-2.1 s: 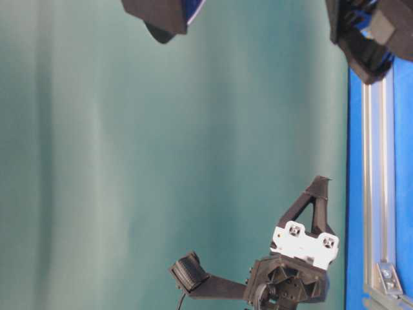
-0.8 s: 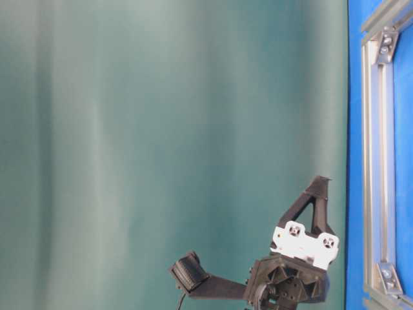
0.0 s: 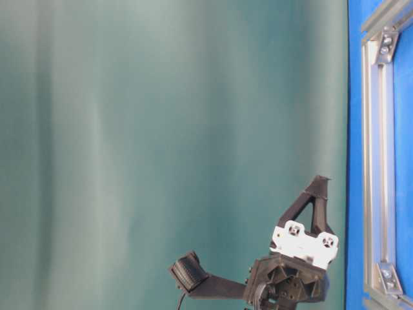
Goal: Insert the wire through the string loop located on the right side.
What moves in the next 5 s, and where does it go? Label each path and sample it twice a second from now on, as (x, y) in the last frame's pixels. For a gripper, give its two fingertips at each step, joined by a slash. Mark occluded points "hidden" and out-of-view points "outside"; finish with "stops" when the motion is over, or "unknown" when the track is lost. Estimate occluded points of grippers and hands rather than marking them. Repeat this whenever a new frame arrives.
left gripper: (327, 178)/(321, 177) (326, 178)/(321, 176) (325, 178)/(320, 176) (325, 178)/(320, 176) (325, 178)/(320, 176) (325, 177)/(320, 176) (325, 177)/(319, 176) (349, 171)/(342, 169) (379, 164)/(371, 161) (396, 150)/(387, 147) (388, 83)/(378, 81)

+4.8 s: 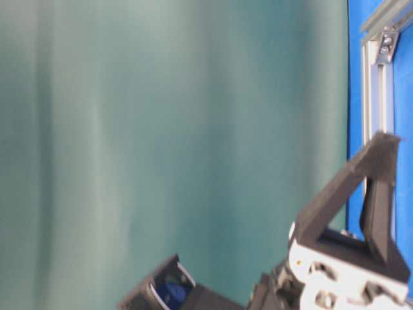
left gripper: (395, 137)/(385, 134) (376, 1)/(368, 1) (385, 0)/(377, 0) outside outside outside outside outside outside outside outside

